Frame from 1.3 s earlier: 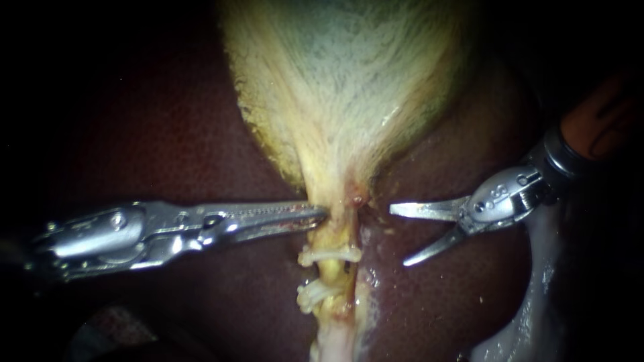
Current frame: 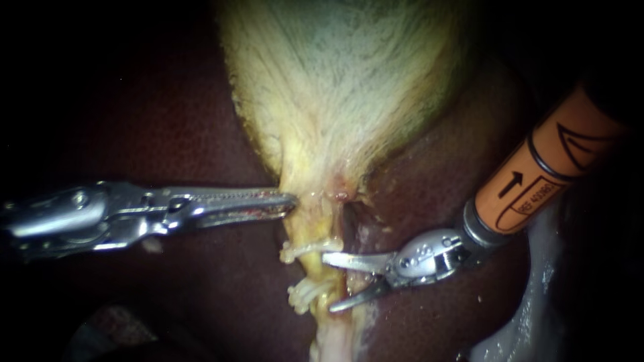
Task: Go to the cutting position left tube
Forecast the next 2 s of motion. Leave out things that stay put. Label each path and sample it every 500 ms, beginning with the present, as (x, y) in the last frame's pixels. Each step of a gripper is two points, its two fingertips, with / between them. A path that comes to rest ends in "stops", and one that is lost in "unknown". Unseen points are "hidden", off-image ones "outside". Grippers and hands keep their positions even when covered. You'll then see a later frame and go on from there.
left gripper: (297, 199)/(294, 207) (302, 209)/(299, 217) (305, 215)/(302, 222) (303, 208)/(300, 215) (306, 209)/(303, 216)
right gripper: (323, 258)/(330, 309) (322, 265)/(322, 314) (313, 270)/(311, 319) (279, 270)/(289, 319) (266, 267)/(274, 314)

